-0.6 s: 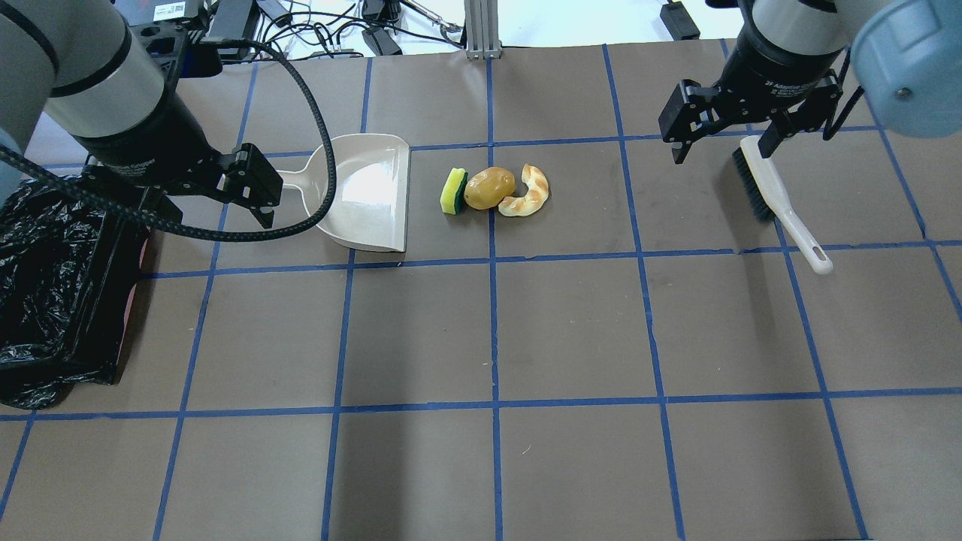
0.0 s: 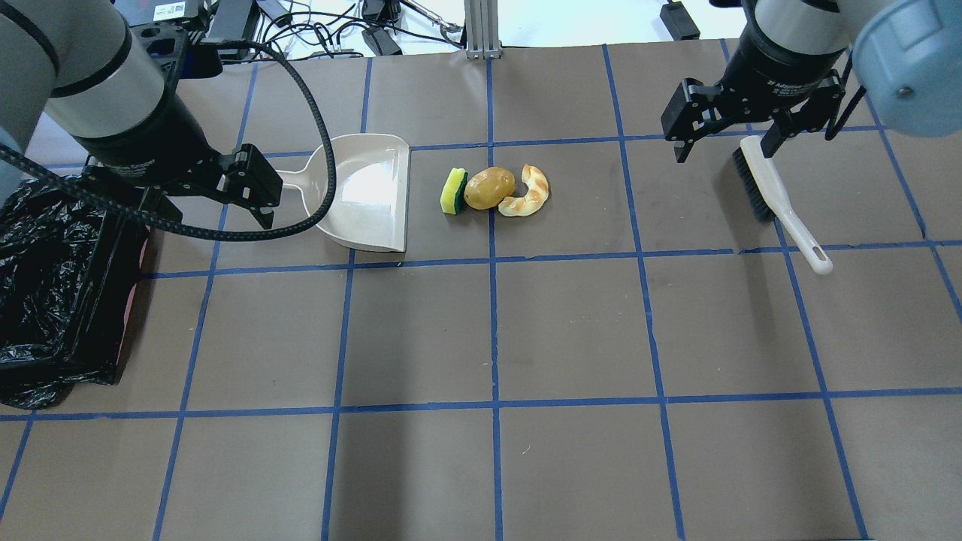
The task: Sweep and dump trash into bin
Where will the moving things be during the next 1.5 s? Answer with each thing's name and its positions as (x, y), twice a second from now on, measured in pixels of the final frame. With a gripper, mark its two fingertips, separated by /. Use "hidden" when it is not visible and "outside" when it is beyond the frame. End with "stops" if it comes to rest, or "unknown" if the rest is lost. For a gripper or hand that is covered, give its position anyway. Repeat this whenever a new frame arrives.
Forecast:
robot's right gripper: (681, 156)/(760, 152) (691, 159)/(770, 154) (769, 160)/(845, 147) (829, 164)/(898, 145)

